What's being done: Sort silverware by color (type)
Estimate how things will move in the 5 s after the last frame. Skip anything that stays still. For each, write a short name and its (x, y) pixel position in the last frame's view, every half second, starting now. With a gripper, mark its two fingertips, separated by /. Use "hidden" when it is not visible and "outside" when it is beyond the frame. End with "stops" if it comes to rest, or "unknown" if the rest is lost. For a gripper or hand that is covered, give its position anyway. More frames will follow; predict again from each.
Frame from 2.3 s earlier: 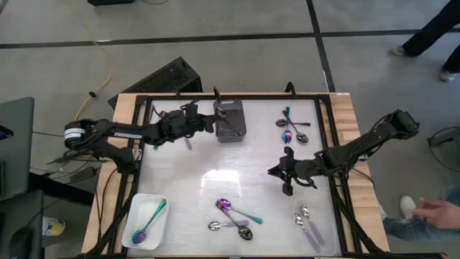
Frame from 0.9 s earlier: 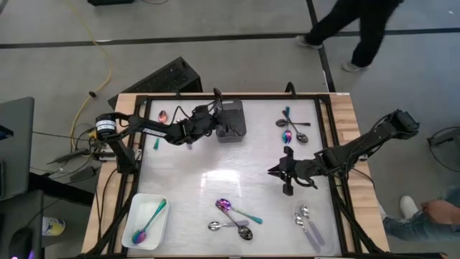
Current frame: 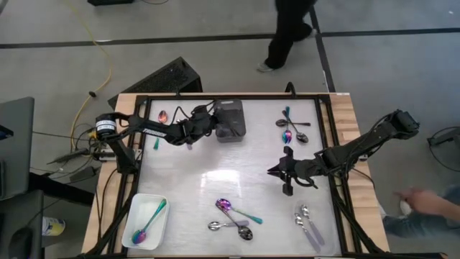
robot's left gripper: (223, 112)/(226, 111) (225, 110)/(227, 110) (223, 109)/(226, 110) (211, 106)/(214, 108) (202, 115)/(206, 118) (195, 122)/(198, 124) (189, 124)/(191, 127) (191, 137)/(192, 140) (190, 141)/(191, 145) (186, 141)/(186, 145) (184, 140)/(185, 144)
robot's right gripper: (267, 174)/(268, 171) (267, 174)/(268, 171) (267, 174)/(268, 171) (260, 164)/(260, 162) (253, 161)/(253, 159) (245, 160)/(245, 157) (241, 155)/(241, 153) (258, 166)/(258, 163) (282, 150)/(283, 148) (293, 127)/(294, 125) (293, 129)/(296, 123)

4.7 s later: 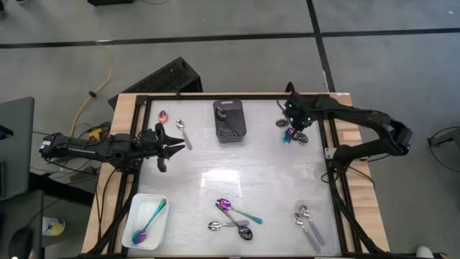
black spoon: (290, 123) (290, 123) (290, 123) (291, 123) (290, 123) (271, 131) (252, 137) (231, 123) (226, 119) stops
robot's right gripper: (294, 126)/(295, 124) (295, 127)/(299, 120) (299, 128)/(301, 122) (299, 126)/(299, 125) (298, 122)/(298, 122) (274, 138)/(274, 138) (255, 156)/(255, 156) (231, 128)/(231, 128) (226, 120)/(226, 120) (227, 122)/(227, 122) (227, 125)/(227, 123)

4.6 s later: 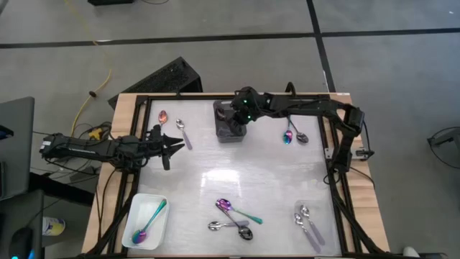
robot's left gripper: (184, 140)/(185, 144) (184, 141)/(185, 144) (184, 142)/(185, 145) (183, 129)/(185, 132) (195, 111)/(195, 111) (206, 109)/(206, 109) (212, 107)/(212, 107) (208, 111)/(208, 111) (199, 129)/(199, 129) (196, 134)/(196, 134) (197, 136)/(197, 136)
robot's right gripper: (227, 123)/(227, 123) (227, 125)/(228, 124) (229, 122)/(230, 120) (234, 130)/(235, 129) (258, 143)/(258, 143) (272, 146)/(272, 145) (274, 144)/(274, 144) (273, 148)/(274, 147) (287, 137)/(287, 136) (295, 128)/(295, 128) (294, 128)/(296, 126)

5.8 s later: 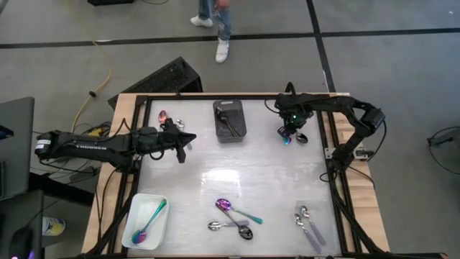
black spoon: (297, 130) (302, 133) (311, 137) (286, 133) (260, 129) (234, 126) (227, 123) stops
robot's right gripper: (294, 133)/(297, 129) (303, 134)/(304, 134) (316, 140)/(316, 140) (307, 147)/(308, 146) (272, 145)/(272, 145) (242, 119)/(242, 119) (232, 111)/(232, 111) (229, 113)/(228, 112) (229, 116)/(227, 115) (237, 113)/(234, 110) (285, 146)/(287, 141)

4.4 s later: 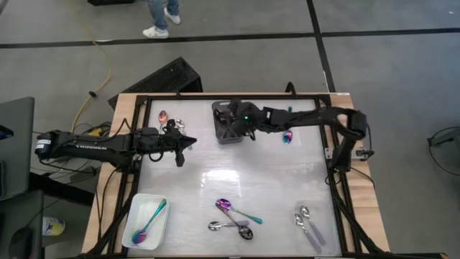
iridescent spoon: (236, 211) (236, 211) (236, 211) (236, 211) (236, 211) (236, 211) (236, 212) (238, 191) (239, 175) (218, 176) (201, 181)
robot's left gripper: (197, 140)/(197, 140) (197, 137)/(197, 137) (196, 141)/(196, 141) (197, 149)/(197, 149) (196, 164)/(196, 164) (195, 167)/(195, 167) (195, 166)/(195, 166) (195, 166)/(195, 166) (196, 169)/(196, 169) (196, 178)/(194, 184) (201, 172)/(198, 185)
robot's right gripper: (234, 113)/(231, 110) (280, 143)/(281, 138) (277, 158)/(279, 154) (250, 210)/(250, 206) (238, 217)/(240, 213) (240, 214)/(241, 210) (242, 212)/(242, 211) (241, 190)/(241, 190) (242, 176)/(243, 175) (223, 177)/(223, 176) (205, 182)/(205, 181)

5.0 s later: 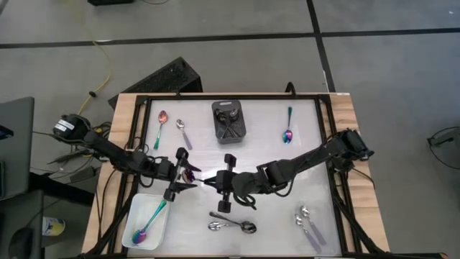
iridescent spoon: (201, 181) (200, 178) (199, 174) (195, 174) (172, 190) (146, 215) (148, 219) (154, 221) (155, 222) stops
robot's left gripper: (201, 172)/(198, 185) (201, 168)/(198, 183) (203, 170)/(203, 175) (203, 172)/(203, 173) (175, 188)/(175, 188) (151, 212)/(151, 212) (148, 221)/(148, 221) (146, 220)/(145, 223) (153, 214)/(150, 217) (178, 183)/(177, 186) (179, 176)/(179, 176)
robot's right gripper: (205, 182)/(205, 181) (204, 175)/(204, 174) (204, 173)/(204, 172) (206, 180)/(207, 172) (219, 198)/(220, 187) (216, 194)/(217, 184) (212, 187)/(214, 177) (211, 187)/(213, 177) (203, 209)/(203, 198) (183, 219)/(182, 217) (180, 217)/(180, 217)

